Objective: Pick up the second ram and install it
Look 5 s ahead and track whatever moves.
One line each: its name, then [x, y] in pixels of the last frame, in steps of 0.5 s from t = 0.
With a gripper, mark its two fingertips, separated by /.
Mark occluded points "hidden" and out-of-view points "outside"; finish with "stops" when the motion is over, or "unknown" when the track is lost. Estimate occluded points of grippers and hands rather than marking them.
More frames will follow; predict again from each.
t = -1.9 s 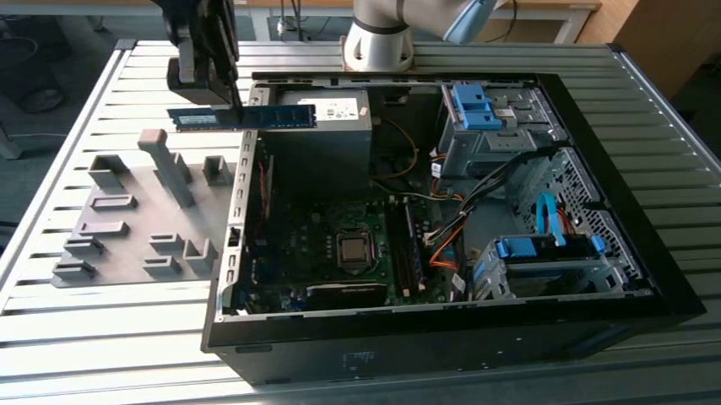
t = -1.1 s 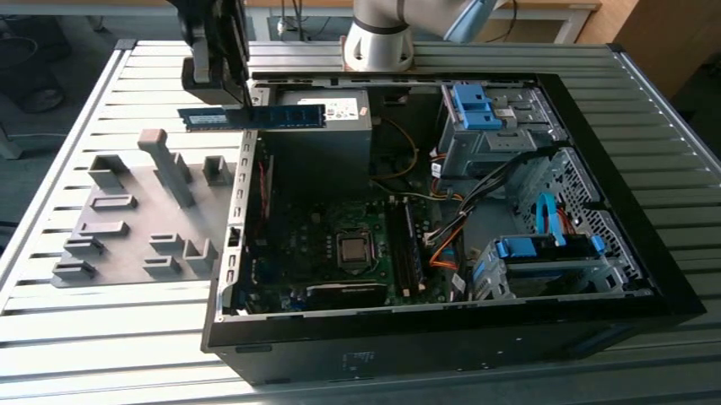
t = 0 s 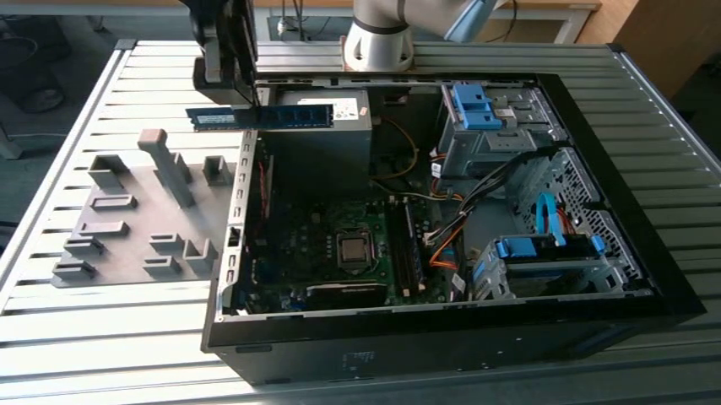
blue RAM stick: [260, 118] [264, 117] [267, 117] [270, 117] [274, 117] [277, 117] [282, 117] [288, 117] [294, 117] [300, 117] [306, 117]
gripper: [251, 126]/[251, 129] [254, 126]/[254, 129] [257, 126]/[257, 129] [261, 126]/[261, 129] [264, 126]/[264, 129] [267, 126]/[267, 129] [271, 126]/[271, 128] [276, 125]/[276, 128] [282, 125]/[282, 128] [288, 125]/[288, 128] [294, 125]/[294, 128]

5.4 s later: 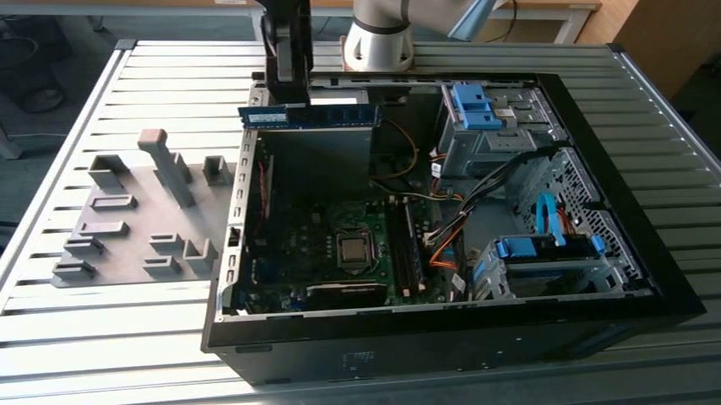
blue RAM stick: [311, 117] [311, 117] [312, 117] [314, 117] [327, 117] [347, 117] [365, 117] [380, 117] [392, 117] stops
gripper: [299, 125]/[299, 128] [300, 125]/[300, 128] [300, 125]/[300, 128] [301, 125]/[301, 128] [313, 125]/[313, 127] [333, 125]/[333, 127] [352, 125]/[353, 127] [370, 124]/[371, 127] [378, 124]/[379, 127] stops

